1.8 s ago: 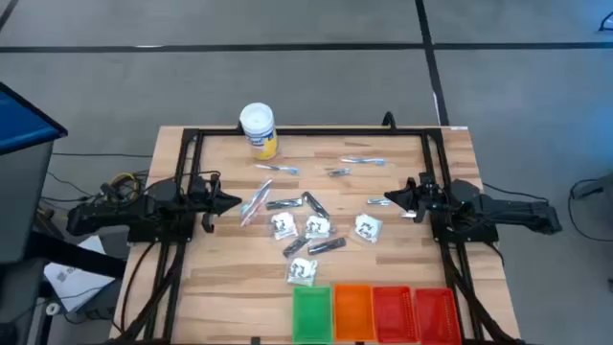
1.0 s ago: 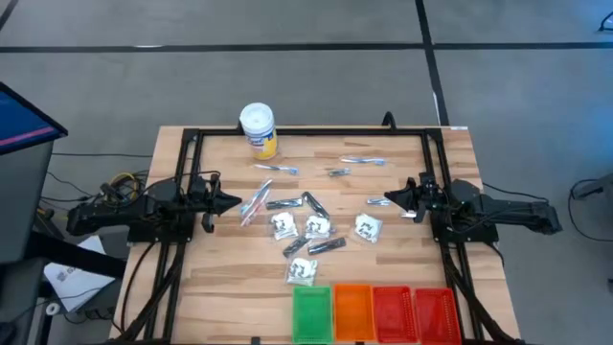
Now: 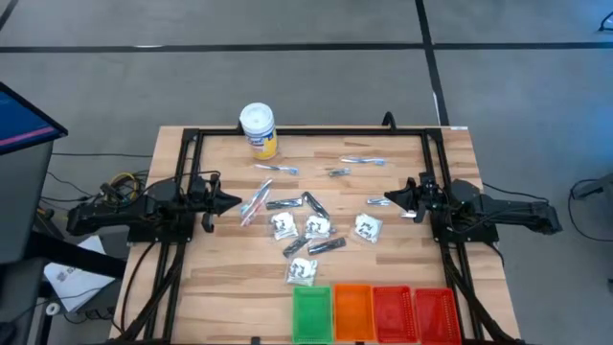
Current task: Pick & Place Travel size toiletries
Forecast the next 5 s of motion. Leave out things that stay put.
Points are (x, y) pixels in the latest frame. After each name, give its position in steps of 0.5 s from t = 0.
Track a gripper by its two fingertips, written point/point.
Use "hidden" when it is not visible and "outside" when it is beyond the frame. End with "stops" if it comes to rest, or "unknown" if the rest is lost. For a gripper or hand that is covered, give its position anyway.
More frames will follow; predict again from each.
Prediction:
robot's left gripper: (242, 201)/(242, 201) (223, 179)/(223, 179) (214, 151)/(214, 151) (207, 155)/(207, 155) (250, 140)/(250, 140) (263, 138)/(263, 138) (287, 160)/(287, 160) (286, 155)/(286, 155) (302, 166)/(302, 166) (321, 165)/(321, 167) (316, 150)/(317, 154)
robot's right gripper: (384, 194)/(384, 194) (384, 194)/(384, 194) (384, 192)/(384, 192) (397, 168)/(397, 168) (426, 149)/(426, 149) (419, 151)/(419, 151) (392, 162)/(392, 162) (385, 166)/(385, 166) (381, 156)/(381, 156) (372, 158)/(372, 157) (364, 165)/(364, 154)

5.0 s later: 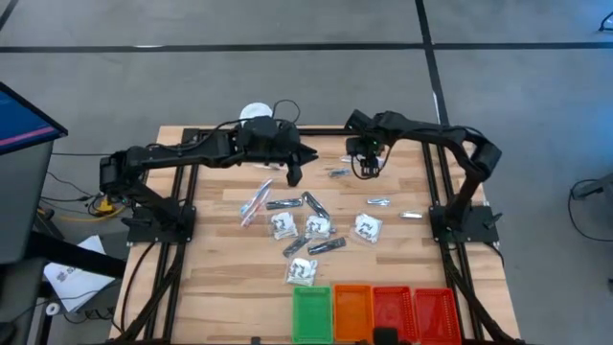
robot's left gripper: (316, 150)/(317, 154) (314, 145)/(315, 149) (323, 147)/(324, 151) (352, 150)/(354, 153) (362, 153)/(362, 153) (355, 155)/(355, 155) (360, 151)/(360, 151) (330, 125)/(330, 125) (294, 117)/(294, 117) (283, 122)/(283, 122) (285, 126)/(285, 126)
robot's right gripper: (364, 165)/(364, 154) (370, 161)/(373, 154) (373, 167)/(377, 162) (381, 151)/(384, 149) (400, 151)/(400, 151) (399, 145)/(399, 145) (398, 145)/(398, 145) (377, 148)/(377, 148) (368, 148)/(368, 148) (363, 147)/(363, 147) (359, 148)/(359, 148)

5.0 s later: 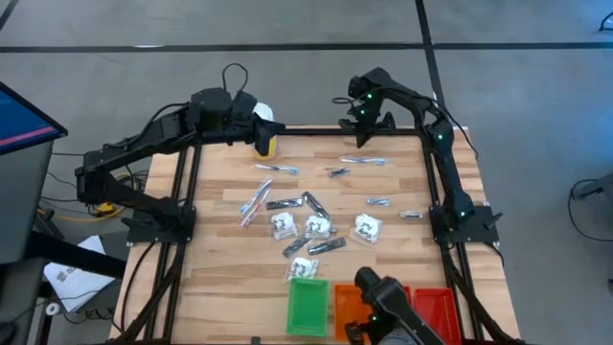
robot's right gripper: (359, 148)/(359, 148) (381, 97)/(381, 97) (383, 97)/(383, 97) (377, 128)/(377, 128) (405, 153)/(405, 153) (396, 150)/(396, 150) (393, 163)/(393, 163) (382, 158)/(382, 158) (383, 154)/(383, 154) (382, 150)/(382, 150) (383, 156)/(383, 156)

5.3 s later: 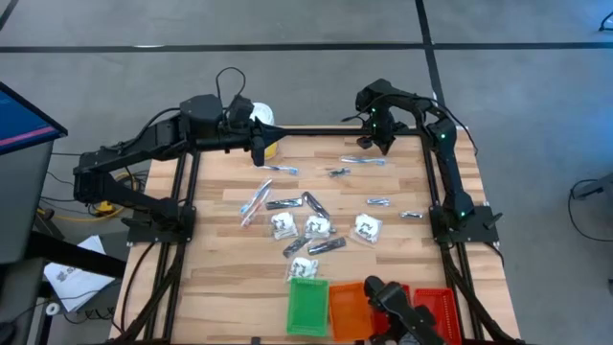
robot's left gripper: (288, 131)/(288, 131) (288, 131)/(288, 131) (288, 130)/(288, 130) (301, 137)/(301, 137) (358, 145)/(358, 145) (364, 146)/(364, 146) (358, 144)/(358, 144) (339, 144)/(339, 144) (320, 181)/(320, 181) (313, 244)/(313, 244) (302, 276)/(302, 276)
robot's right gripper: (385, 155)/(385, 155) (378, 155)/(378, 155) (352, 129)/(352, 129) (357, 112)/(357, 112) (395, 92)/(395, 92) (410, 96)/(410, 96) (409, 101)/(409, 101) (416, 103)/(416, 103) (411, 155)/(411, 155) (395, 208)/(395, 208) (368, 271)/(368, 271)

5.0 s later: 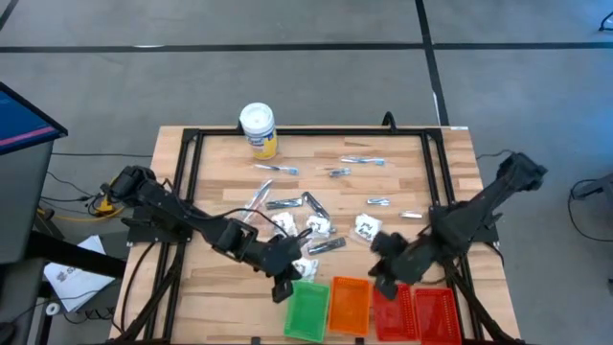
green plastic basket: (306, 310) (306, 310) (306, 310) (306, 310) (306, 310) (306, 310) (304, 310) (292, 309) (283, 308) stops
orange plastic basket: (350, 306) (350, 306) (350, 306) (350, 306) (350, 306) (350, 306) (344, 306) (332, 305) (323, 305) stops
robot's left gripper: (302, 276)/(302, 276) (298, 291)/(298, 291) (295, 295)/(295, 295) (288, 306)/(288, 306) (289, 307)/(289, 307) (289, 288)/(289, 288) (284, 278)/(284, 278) stops
robot's right gripper: (368, 271)/(368, 271) (351, 291)/(351, 291) (347, 293)/(347, 293) (343, 293)/(343, 293) (342, 296)/(342, 296) (343, 305)/(343, 305) (329, 310)/(329, 310) (314, 306)/(314, 306) (309, 310)/(309, 310) (341, 301)/(341, 301) (351, 305)/(351, 305)

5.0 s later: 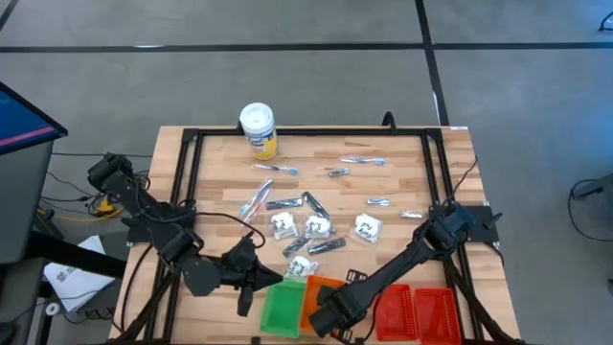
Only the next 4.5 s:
green plastic basket: (283, 308) (277, 306) (255, 301) (246, 300) stops
orange plastic basket: (322, 306) (315, 306) (294, 304) (285, 300) stops
white toiletry packet: (301, 268) (299, 267) (288, 264) stops
robot's left gripper: (282, 279)/(282, 279) (282, 280)/(282, 280) (282, 280)/(282, 280) (283, 278)/(283, 278) (305, 246)/(305, 246) (347, 216)/(347, 216) (362, 162)/(362, 162) (352, 155)/(353, 158) (352, 146)/(357, 157) (346, 147)/(352, 156)
robot's right gripper: (351, 305)/(351, 305) (339, 311)/(339, 311) (316, 312)/(316, 312) (314, 307)/(314, 307) (343, 284)/(343, 284) (368, 257)/(368, 257) (386, 223)/(386, 223) (385, 202)/(385, 202) (378, 192)/(378, 192) (367, 194)/(367, 194)

